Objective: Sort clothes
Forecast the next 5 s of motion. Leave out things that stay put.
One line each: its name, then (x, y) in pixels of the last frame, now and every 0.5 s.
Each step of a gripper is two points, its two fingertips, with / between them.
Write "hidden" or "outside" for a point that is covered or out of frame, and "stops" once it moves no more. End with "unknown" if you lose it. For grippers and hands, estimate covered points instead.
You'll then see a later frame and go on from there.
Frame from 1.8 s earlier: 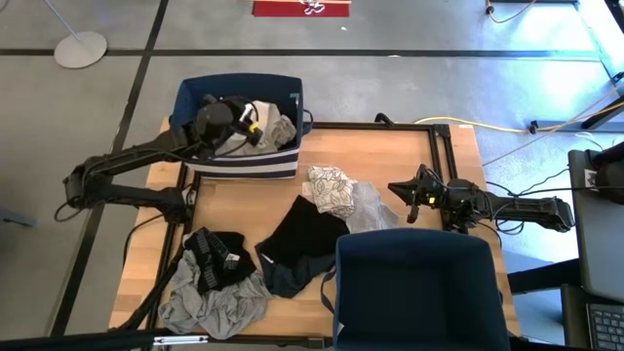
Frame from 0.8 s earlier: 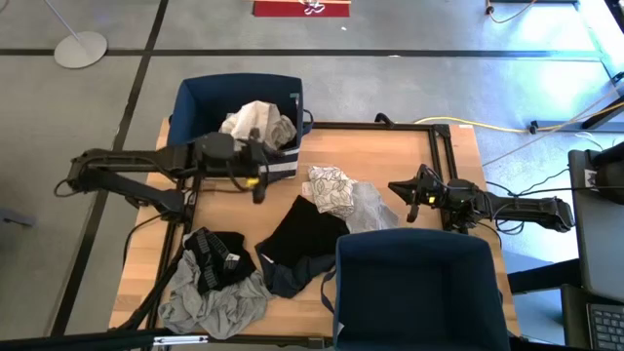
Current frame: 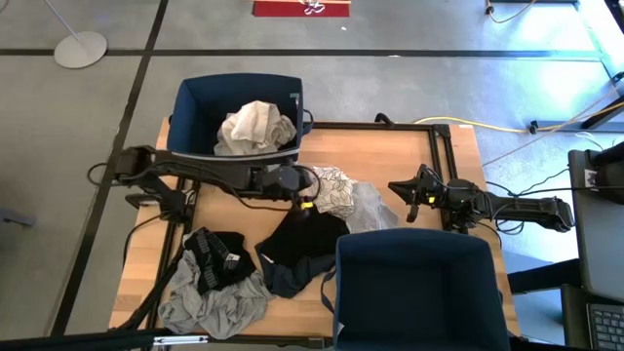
white patterned cloth: (330, 191) (330, 191) (330, 191) (331, 191) (331, 191) (331, 191) (329, 193) (325, 194) (315, 194) (304, 194) (294, 187)
small light gray garment: (366, 210) (366, 210) (366, 210) (366, 210) (366, 210) (365, 210) (364, 210) (363, 210) (359, 209) (355, 207) (353, 207)
robot's left gripper: (312, 185)/(316, 198) (317, 192)/(323, 202) (318, 193)/(325, 201) (316, 195)/(324, 203) (318, 197)/(324, 204) (322, 201)/(322, 201) (324, 197)/(324, 197) (321, 192)/(321, 193) (310, 192)/(311, 192) (296, 188)/(296, 189) (285, 176)/(285, 177)

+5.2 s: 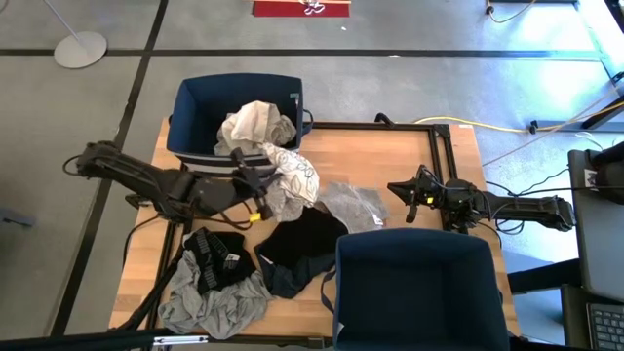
white patterned cloth: (291, 182) (286, 163) (259, 125) (249, 110) (248, 118) (248, 125) (250, 127) stops
robot's left gripper: (282, 170)/(282, 170) (267, 143)/(267, 144) (238, 101)/(240, 102) (219, 70)/(221, 71) (225, 82)/(226, 83) (228, 95)/(229, 95) (240, 108)/(241, 109) (245, 113)/(247, 114) (243, 111)/(252, 119) (243, 112)/(253, 121) (266, 139)/(273, 151)

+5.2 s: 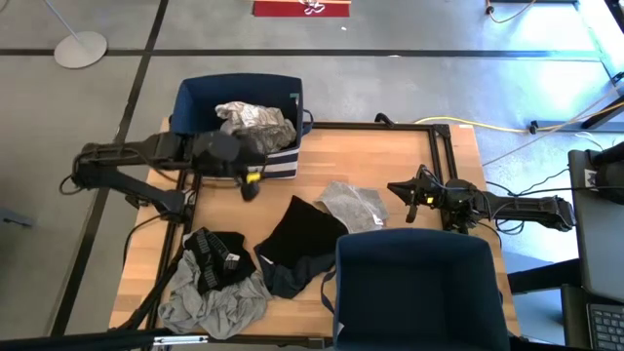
black garment with lettered waistband: (218, 258) (218, 258) (218, 258) (218, 258) (218, 258) (218, 258) (220, 258) (223, 257) (231, 250) (245, 239) (261, 211)
robot's left gripper: (270, 158)/(274, 172) (260, 206)/(262, 220) (247, 243)/(251, 257) (228, 254)/(234, 266) (223, 259)/(229, 271) (228, 265)/(232, 273) (231, 268)/(231, 268) (237, 260)/(237, 260) (250, 237)/(250, 237) (260, 213)/(260, 213) (257, 184)/(257, 184)

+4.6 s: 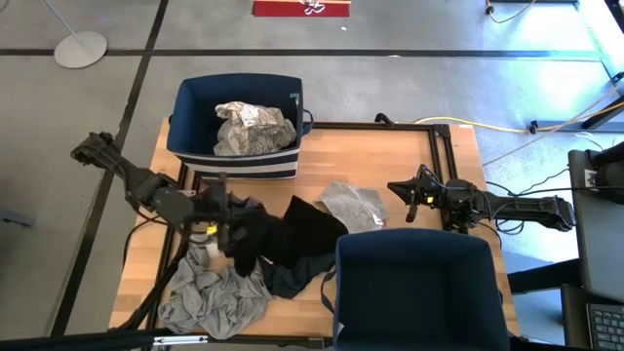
black garment with lettered waistband: (250, 235) (264, 205) (265, 180) (261, 190) (298, 192) (298, 205) (329, 204) (364, 211) (367, 221) (363, 230) (359, 240)
robot's left gripper: (260, 208)/(260, 209) (255, 175)/(255, 176) (240, 143)/(240, 144) (238, 153)/(238, 154) (274, 157)/(274, 158) (276, 164)/(275, 166) (330, 171)/(329, 172) (376, 187)/(376, 188) (380, 226)/(380, 226) (370, 242)/(370, 243) (369, 247)/(368, 249)

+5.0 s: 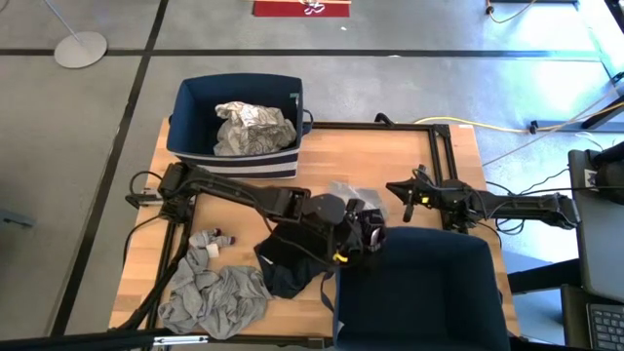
black garment with lettered waistband: (359, 240) (357, 239) (356, 239) (355, 238) (354, 238) (354, 238) (354, 238) (355, 237) (355, 237) (353, 247) (348, 256)
robot's left gripper: (369, 247)/(368, 249) (367, 235)/(362, 248) (353, 228)/(348, 243) (337, 228)/(332, 242) (332, 185)/(331, 199) (336, 200)/(332, 212) (346, 209)/(340, 220) (357, 209)/(351, 221) (355, 216)/(354, 217) (354, 226)/(354, 226) (344, 268)/(344, 269)

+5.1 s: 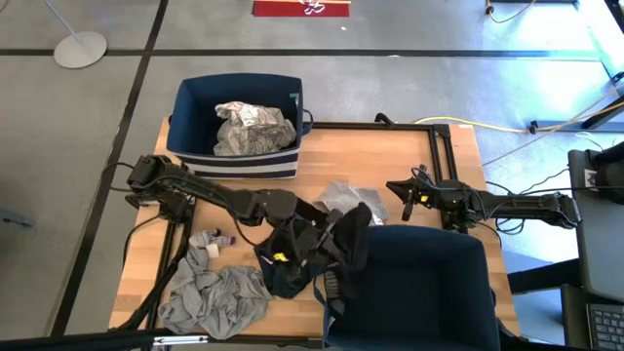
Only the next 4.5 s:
black garment with lettered waistband: (347, 257) (348, 259) (350, 258) (352, 258) (353, 262) (354, 266) (357, 266) stops
robot's left gripper: (346, 267)/(345, 268) (353, 248)/(346, 262) (347, 214)/(343, 231) (356, 208)/(354, 225) (359, 225)/(354, 241) (343, 219)/(338, 234) (356, 229)/(352, 238) (356, 238)/(356, 238) (356, 234)/(356, 234) (354, 226)/(353, 240)

